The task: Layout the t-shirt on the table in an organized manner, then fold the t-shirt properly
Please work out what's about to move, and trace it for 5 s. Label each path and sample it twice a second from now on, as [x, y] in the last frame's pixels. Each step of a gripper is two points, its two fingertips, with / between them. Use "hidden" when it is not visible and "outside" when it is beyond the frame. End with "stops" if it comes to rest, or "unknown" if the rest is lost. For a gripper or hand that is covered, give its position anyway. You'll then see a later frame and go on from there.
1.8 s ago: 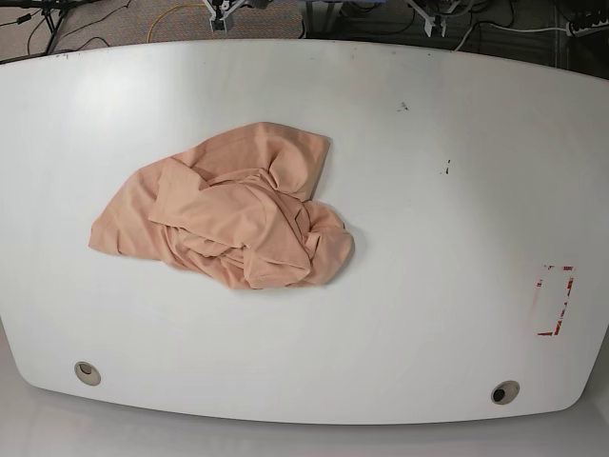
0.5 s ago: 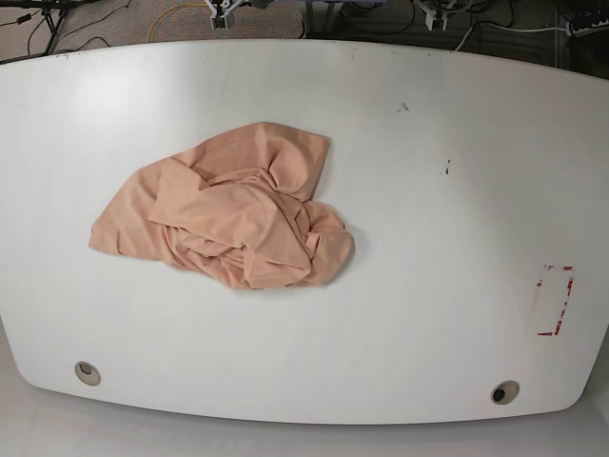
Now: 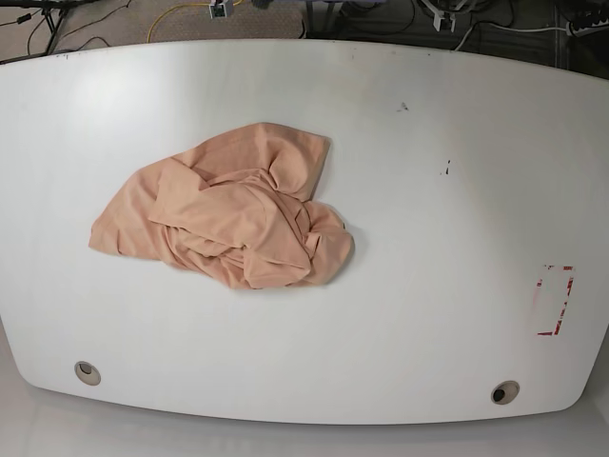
robot's left gripper: [431, 3]/[425, 2] outside outside outside [516, 28]/[508, 26] [515, 107]/[506, 106] [522, 151]/[487, 146] [526, 179]/[491, 175] [528, 185]/[493, 182] stops
robot's right gripper: outside outside outside outside outside [170, 63]/[158, 63] [184, 117]/[153, 119] [205, 200]/[172, 207] [258, 264]/[226, 277] [270, 253]/[241, 266] [277, 234]/[249, 247]

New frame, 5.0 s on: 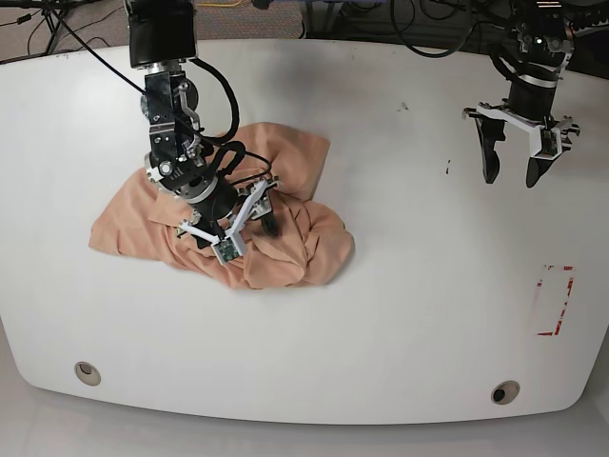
peach t-shirt: [233, 210] [233, 210] [232, 216] [231, 224] [229, 229] [227, 231] [240, 236] [272, 247] [318, 249] [376, 343] [362, 394]
robot's left gripper: [529, 186]/[494, 182] [528, 186]/[493, 183] [515, 204]/[480, 200] [407, 216]/[373, 202] [345, 192]/[315, 177] [317, 178]/[289, 162] [306, 181]/[305, 181] [385, 214]/[384, 214] [470, 257]/[469, 257] [570, 346]/[569, 346] outside
robot's right gripper: [277, 234]/[249, 247] [269, 240]/[262, 243] [246, 283]/[245, 284] [215, 348]/[214, 349] [200, 356]/[199, 356] [191, 360]/[190, 360] [191, 360]/[189, 360] [157, 381]/[156, 382] [134, 421]/[133, 421] outside outside

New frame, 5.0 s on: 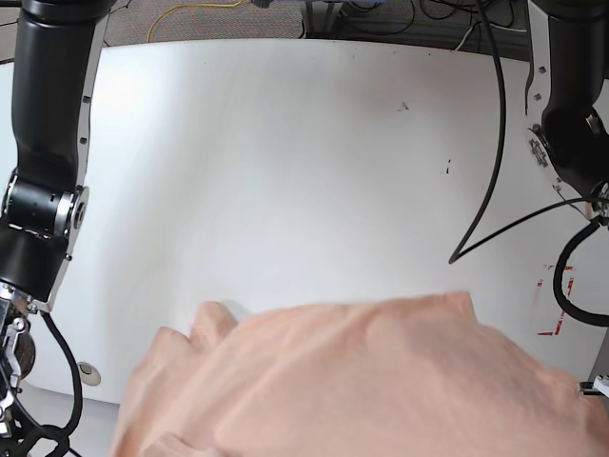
peach t-shirt: [362, 394] [347, 402] [312, 335] [322, 275] [329, 223] [330, 204] [331, 189] [327, 193] stops
robot's left gripper: outside [595, 434]/[594, 434] [543, 309]/[542, 309] [537, 220]/[537, 220] [552, 156]/[551, 155] [553, 123]/[550, 122] [566, 128]/[540, 114] [586, 189]/[558, 177] outside/[599, 204] outside/[587, 257] [607, 270]/[583, 270]
robot's right gripper: outside outside [87, 362]/[86, 362] [115, 236]/[113, 236] [150, 159]/[149, 159] [159, 116]/[158, 116] [178, 96]/[147, 100] [156, 168]/[124, 169] [145, 219]/[112, 218] [142, 266]/[114, 260] [161, 275]/[136, 269]

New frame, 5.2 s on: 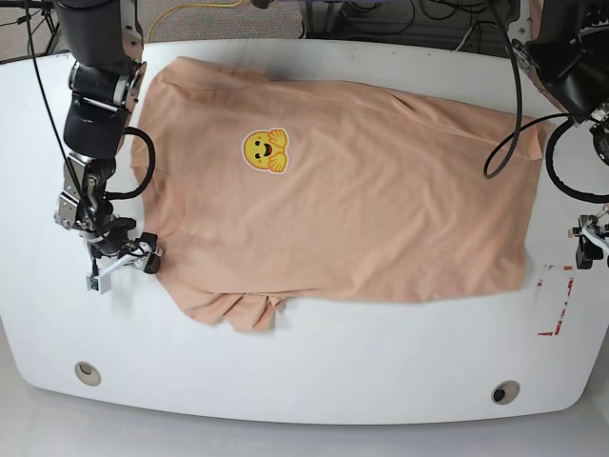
peach t-shirt: [327, 193] [327, 193] [327, 193] [327, 193] [327, 193] [327, 192] [327, 190] [330, 190] [343, 213] [347, 328] [419, 440]
robot's left gripper: [607, 269]/[582, 269] [607, 263]/[582, 263] [602, 268]/[579, 272] [553, 285]/[531, 289] [535, 273]/[515, 281] [509, 278]/[502, 281] [500, 273]/[498, 273] [515, 264]/[513, 263] [548, 306]/[546, 306] [602, 408]/[600, 408] outside
robot's right gripper: [155, 273]/[132, 266] [191, 277]/[167, 274] [187, 274]/[179, 273] [184, 272]/[182, 272] [185, 272]/[184, 271] [186, 272]/[184, 271] [185, 272]/[184, 272] [181, 281]/[179, 281] [169, 314]/[168, 315] [123, 392]/[121, 393] outside

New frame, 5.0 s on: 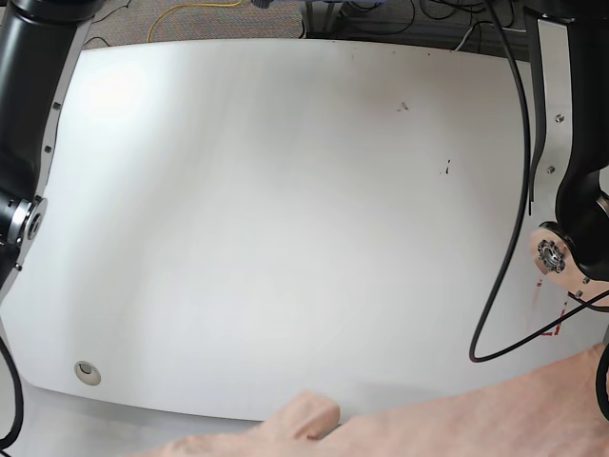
peach t-shirt: [419, 440] [471, 400] [435, 354] [428, 336] [450, 295] [462, 253] [472, 248] [461, 259] stops
robot's left gripper: outside outside [538, 292]/[536, 291] [524, 224]/[523, 223] [554, 142]/[552, 141] [553, 86]/[552, 85] [586, 101]/[585, 100] [521, 214]/[519, 213] [504, 233]/[503, 232] [530, 198]/[528, 197] [548, 189]/[547, 188]
robot's right gripper: outside [0, 431]/outside [83, 251]/[81, 252] [125, 245]/[123, 245] [161, 286]/[148, 290] [243, 296]/[210, 313] [311, 293]/[276, 315] [285, 300]/[250, 320] [309, 284]/[276, 300] [328, 285]/[296, 295] [355, 267]/[323, 280]

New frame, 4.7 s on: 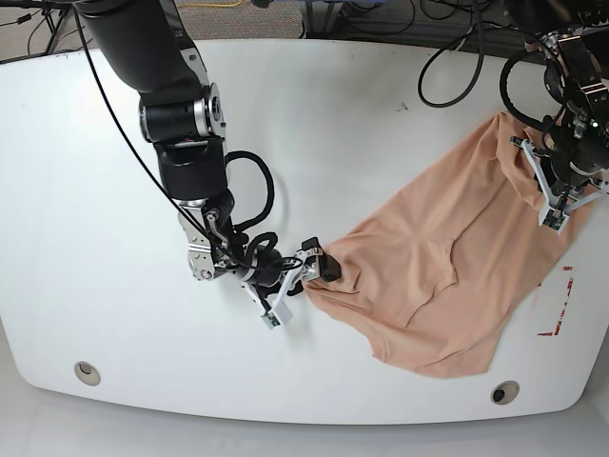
peach t-shirt: [462, 259] [462, 259] [462, 259] [462, 259] [462, 259] [421, 261] [365, 263] [316, 262] [310, 246] [305, 229] [301, 215]
robot's left gripper: [541, 193]/[540, 192] [548, 189]/[546, 188] [549, 188]/[547, 187] [549, 188]/[547, 187] [549, 188]/[547, 187] [550, 179]/[548, 178] [534, 200]/[532, 199] [476, 241]/[475, 239] [457, 214]/[455, 212] [479, 171]/[478, 170] [489, 142]/[488, 140]
robot's right gripper: [336, 281]/[303, 291] [356, 267]/[333, 277] [335, 270]/[328, 273] [320, 284]/[297, 290] [325, 290]/[303, 295] [313, 293]/[312, 293] [229, 292]/[228, 292] [137, 260]/[136, 259] [100, 215]/[99, 215] [98, 177]/[97, 177] [104, 172]/[103, 172]

